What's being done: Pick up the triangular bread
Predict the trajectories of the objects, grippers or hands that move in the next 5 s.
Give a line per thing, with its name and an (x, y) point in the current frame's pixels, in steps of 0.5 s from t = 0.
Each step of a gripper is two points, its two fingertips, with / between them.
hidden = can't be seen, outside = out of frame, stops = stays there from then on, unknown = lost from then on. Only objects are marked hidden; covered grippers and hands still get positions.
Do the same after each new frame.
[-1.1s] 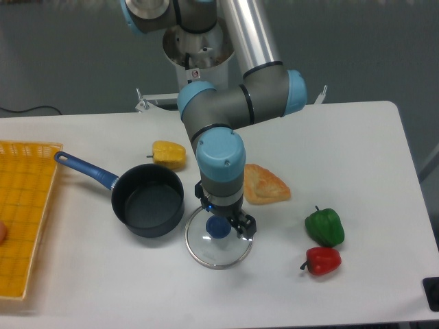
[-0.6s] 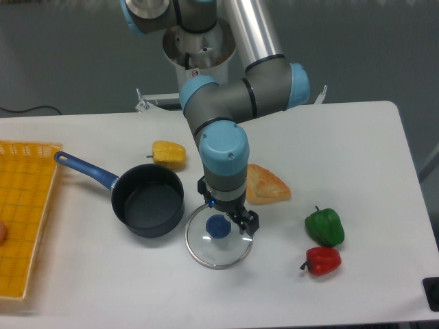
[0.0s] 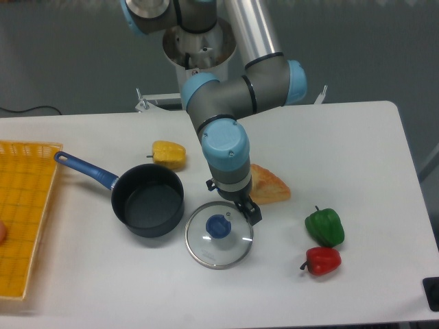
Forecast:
gripper: (251, 219)/(228, 190) (264, 211)/(250, 178) (274, 208)/(263, 175) (268, 205)/(268, 172) (268, 202)/(268, 171) (263, 200)/(264, 169) (264, 199)/(264, 172) (265, 201)/(264, 173) (263, 201)/(262, 172) (261, 200)/(261, 172) (261, 197)/(261, 176)

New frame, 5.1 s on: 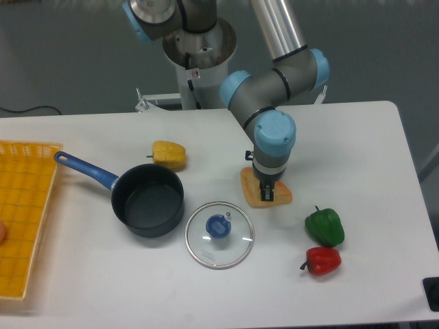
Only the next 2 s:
triangular bread: (264, 188) (266, 189) (266, 185) (260, 176) (254, 172)
gripper: (263, 197)/(262, 179) (267, 195)/(266, 183) (265, 191)/(264, 179) (260, 178)/(256, 166) (253, 176)/(248, 165)

